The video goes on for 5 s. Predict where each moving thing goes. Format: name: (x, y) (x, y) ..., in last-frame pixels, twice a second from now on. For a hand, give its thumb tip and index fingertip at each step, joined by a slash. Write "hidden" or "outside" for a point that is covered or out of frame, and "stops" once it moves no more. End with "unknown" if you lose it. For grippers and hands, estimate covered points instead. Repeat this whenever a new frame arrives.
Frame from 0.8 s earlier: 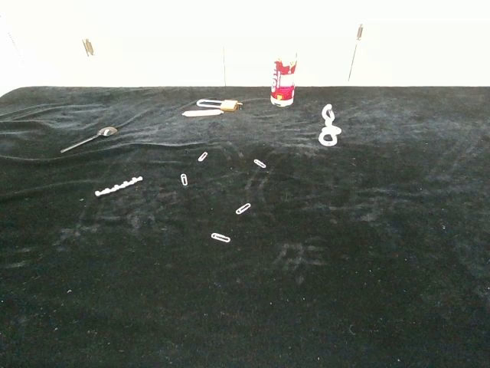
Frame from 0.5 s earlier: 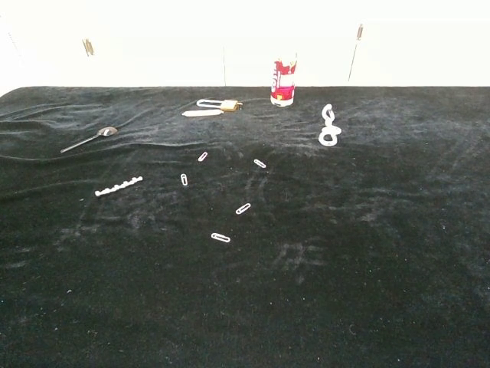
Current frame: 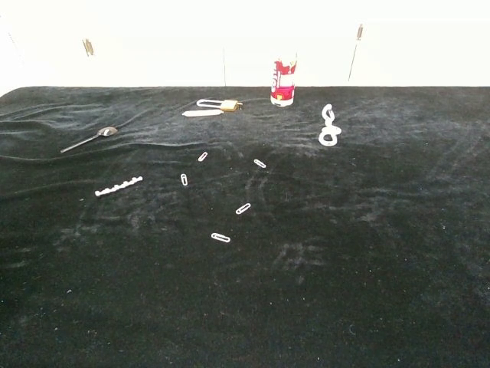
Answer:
silver beaded magnetic stick: (119, 186) (119, 186) (119, 186) (119, 186) (115, 189) (107, 184) (166, 180) (237, 215) (196, 184) (142, 176) (125, 188)
white paper clip: (220, 238) (220, 238) (220, 238) (220, 238) (220, 238) (220, 238) (220, 238) (230, 236) (184, 202) (130, 194) (112, 195)
left robot hand: outside (113, 186)/(114, 167) (136, 184)/(135, 168) (139, 187)/(138, 173) (131, 190)/(127, 181) (125, 183)/(118, 176) (180, 178)/(173, 168) (253, 215)/(245, 207) (215, 185)/(206, 175) (162, 177)/(153, 169) (134, 193)/(137, 147)

